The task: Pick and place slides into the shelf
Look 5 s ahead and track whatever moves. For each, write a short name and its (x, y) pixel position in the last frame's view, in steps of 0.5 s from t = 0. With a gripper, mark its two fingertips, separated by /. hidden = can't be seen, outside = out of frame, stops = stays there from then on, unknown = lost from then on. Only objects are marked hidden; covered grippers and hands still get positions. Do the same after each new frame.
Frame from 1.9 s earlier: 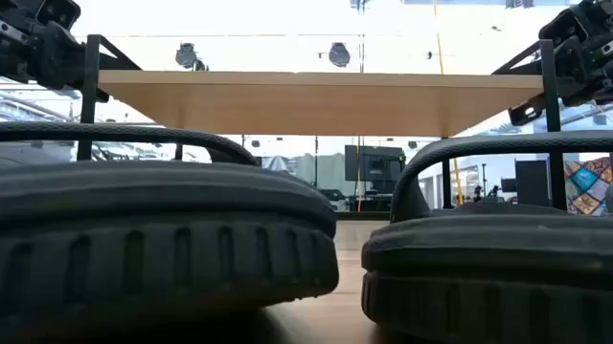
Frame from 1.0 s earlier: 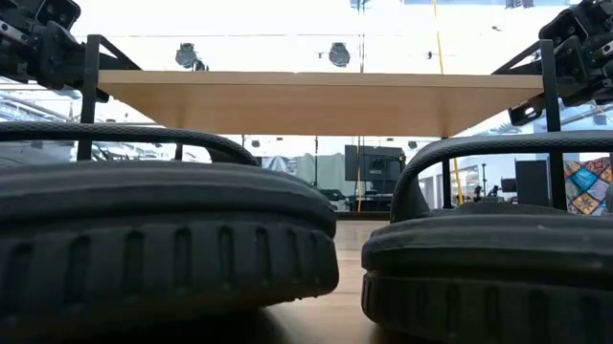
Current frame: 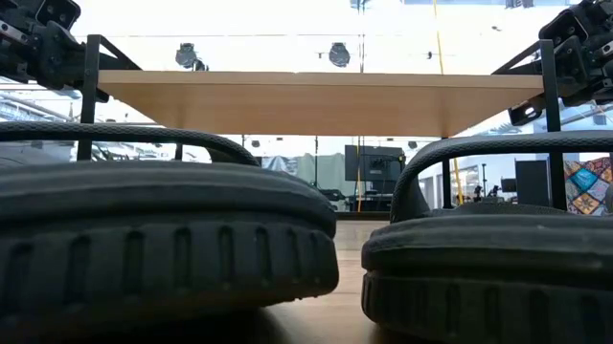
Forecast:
robot's left gripper: (131, 73)/(128, 71) (131, 73)/(128, 71) (131, 73)/(128, 71) (131, 73)/(128, 71) (134, 64)/(131, 62) (143, 59)/(141, 58) (145, 62)/(143, 61) (146, 63)/(144, 62) (146, 64)/(145, 63) (145, 74)/(143, 72) (144, 77)/(143, 76)
robot's right gripper: (497, 87)/(497, 87) (497, 87)/(497, 87) (497, 87)/(497, 87) (497, 87)/(497, 87) (497, 87)/(497, 87) (496, 79)/(496, 79) (495, 36)/(493, 39) (541, 47)/(536, 55) (590, 65)/(572, 90) outside outside

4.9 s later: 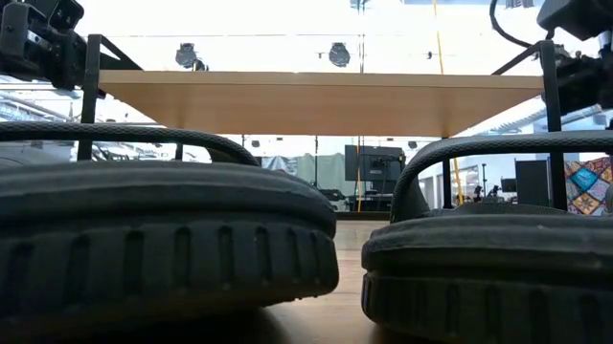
black slide sandal: (611, 203) (610, 200) (610, 197) (608, 175) (603, 116) (600, 75) hidden (468, 2) (427, 6) (400, 28) (422, 42)
robot's left gripper: (144, 77)/(143, 76) (144, 77)/(143, 76) (143, 82)/(142, 81) (144, 82)/(142, 81) (144, 82)/(142, 81) (144, 82)/(142, 80) (144, 82)/(142, 80) (144, 82)/(142, 81) (142, 89)/(141, 88) stops
robot's right gripper: outside outside outside outside outside outside outside outside outside (399, 7)/(399, 8) (440, 57)/(440, 57)

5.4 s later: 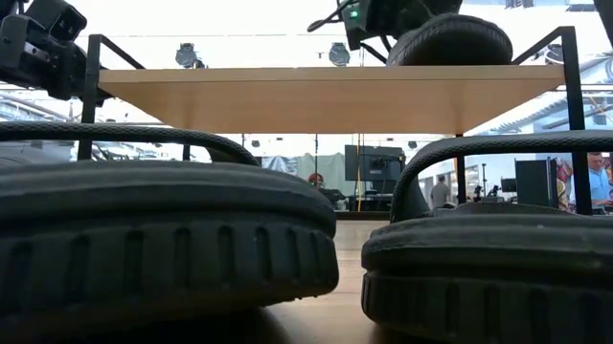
black slide sandal: (448, 50) (459, 40) (452, 38) (457, 36) (456, 39) (444, 51) stops
robot's right gripper: (445, 44)/(445, 45) (452, 27)/(452, 28) (439, 26)/(438, 28) (454, 59)/(453, 60) (441, 61)/(435, 91) (439, 33)/(428, 81) (428, 31)/(414, 64) outside outside (471, 8)/(471, 8) outside

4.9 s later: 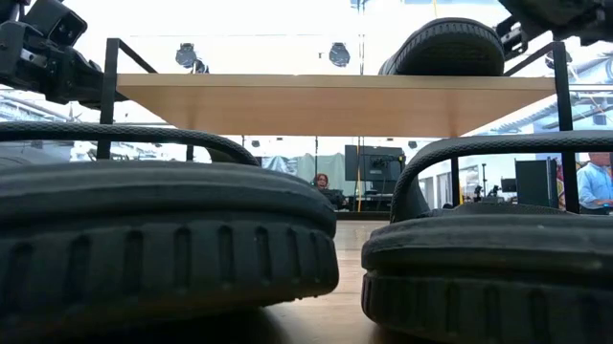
robot's left gripper: (140, 98)/(138, 97) (142, 86)/(141, 84) outside outside (41, 72)/(41, 72) (24, 138)/(24, 138) (11, 137)/(14, 115) (9, 160)/(3, 112) outside outside outside
robot's right gripper: outside (525, 5)/(525, 5) (530, 3)/(530, 3) (529, 8)/(529, 8) (531, 7)/(531, 7) outside stops

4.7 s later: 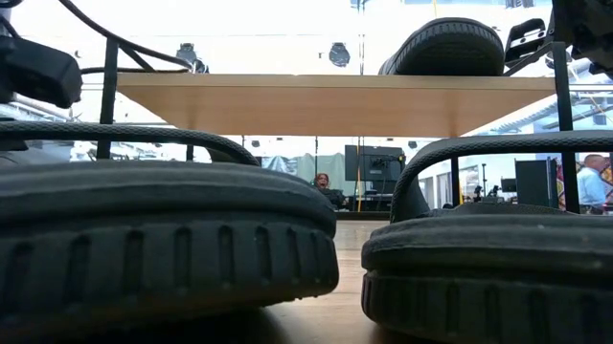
black slide sandal: hidden (13, 164) (38, 43) hidden hidden hidden hidden (265, 15) (267, 22) (265, 31) (250, 43)
robot's left gripper: outside outside outside outside outside outside outside outside outside outside (254, 18)/(254, 18)

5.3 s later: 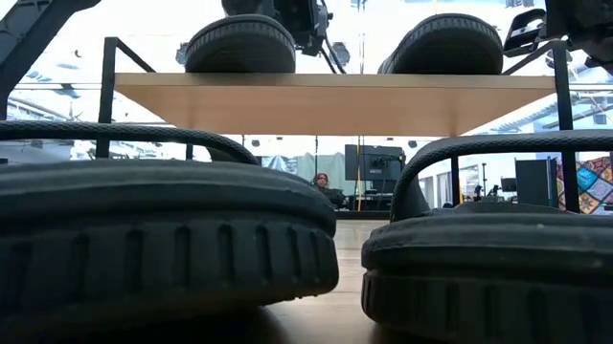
black slide sandal: (441, 52) (441, 52) (440, 53) (434, 63) stops
black slide sandal: (241, 51) (241, 51) (242, 51) (246, 63) stops
robot's left gripper: (241, 39)/(241, 39) (248, 66)/(245, 59) (255, 94)/(243, 55) (270, 92)/(251, 51) (256, 55)/(236, 18) outside outside outside outside (156, 28)/(156, 28) (155, 16)/(154, 15)
robot's right gripper: outside outside outside outside outside outside outside outside (509, 11)/(509, 11) outside outside

